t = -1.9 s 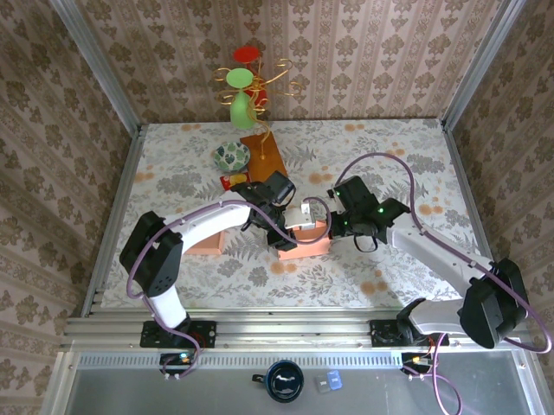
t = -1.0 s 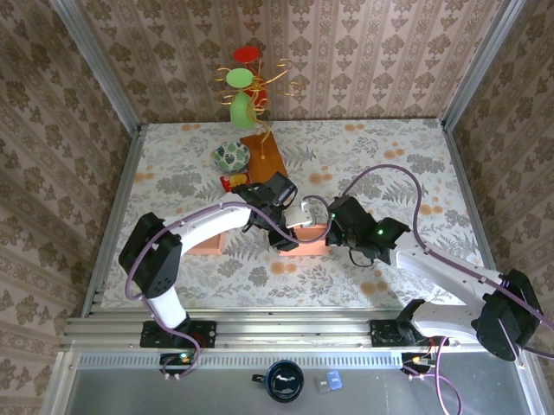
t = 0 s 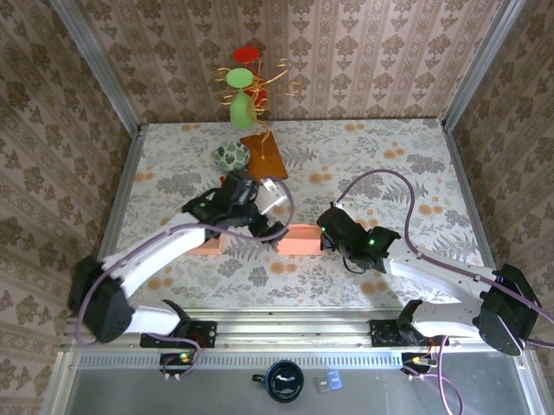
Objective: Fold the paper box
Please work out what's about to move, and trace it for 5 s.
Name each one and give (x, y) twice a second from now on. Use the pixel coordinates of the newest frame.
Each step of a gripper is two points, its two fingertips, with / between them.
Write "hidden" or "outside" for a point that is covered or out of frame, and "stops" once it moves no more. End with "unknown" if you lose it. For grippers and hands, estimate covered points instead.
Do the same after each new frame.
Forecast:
robot's left gripper: (267, 203)/(285, 228) (239, 180)/(255, 184) (256, 225)/(268, 234) (263, 224)/(273, 231) (269, 227)/(276, 232) (274, 227)/(276, 229) (274, 227)/(275, 228) (275, 227)/(276, 227) (276, 226)/(276, 226) (276, 227)/(276, 227) (275, 232)/(275, 233)

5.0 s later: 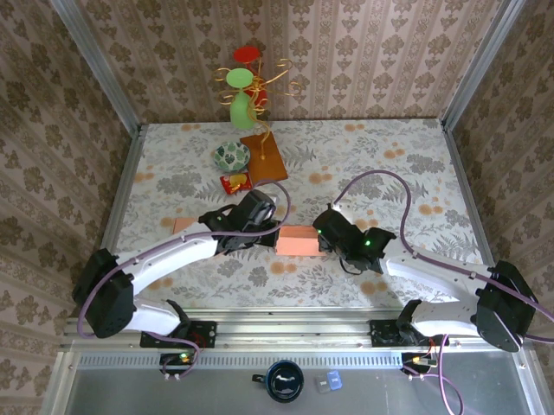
robot's left gripper: (275, 232)/(276, 232) (276, 235)/(276, 235) (276, 235)/(277, 236) (276, 237)/(277, 237) (272, 241)/(277, 242) (264, 235)/(274, 234) (273, 237)/(280, 236) (275, 240)/(280, 239) (277, 241)/(281, 240) (278, 240)/(282, 240) (279, 234)/(285, 234)
robot's right gripper: (327, 231)/(330, 231) (333, 228)/(345, 244) (329, 224)/(331, 243) (327, 232)/(329, 245) (328, 235)/(330, 246) (327, 235)/(330, 246) (327, 236)/(330, 245) (326, 235)/(329, 244) (325, 227)/(329, 248) (317, 227)/(320, 249) (316, 220)/(317, 234)

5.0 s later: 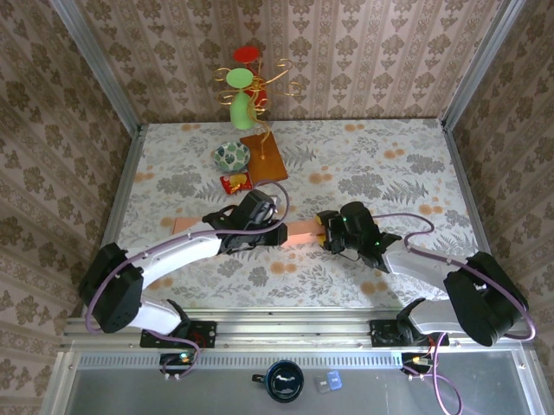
salmon pink paper box: (304, 233) (310, 234) (311, 237) (313, 240) (313, 242) (313, 242) (312, 241) (309, 239) stops
robot's left gripper: (279, 234)/(285, 234) (280, 238)/(290, 239) (270, 234)/(280, 234) (258, 228)/(267, 228) (196, 209)/(223, 198) (254, 217)/(279, 217) (276, 219)/(294, 219) (284, 232)/(297, 232) (284, 231)/(297, 231) stops
robot's right gripper: (316, 220)/(318, 234) (325, 226)/(327, 237) (324, 232)/(330, 247) (338, 236)/(355, 261) (372, 211)/(399, 230) (330, 244)/(346, 262) (318, 234)/(327, 254) (313, 234)/(320, 252) (312, 234)/(317, 251) (317, 229)/(322, 250) (314, 237)/(319, 253)

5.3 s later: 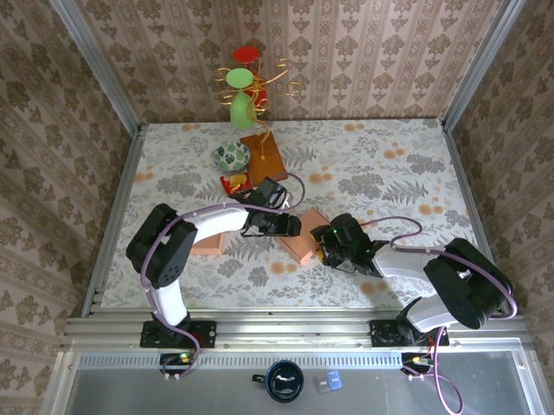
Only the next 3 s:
robot's left gripper: (285, 232)/(298, 232) (275, 230)/(301, 232) (243, 200)/(274, 202) (153, 211)/(188, 202) (144, 221)/(176, 214) (157, 207)/(187, 202) (160, 198)/(190, 195)
robot's right gripper: (311, 235)/(316, 250) (321, 226)/(330, 251) (373, 214)/(387, 241) (396, 214)/(425, 229) (385, 199)/(415, 207) (376, 195)/(406, 198) (373, 189)/(403, 192)

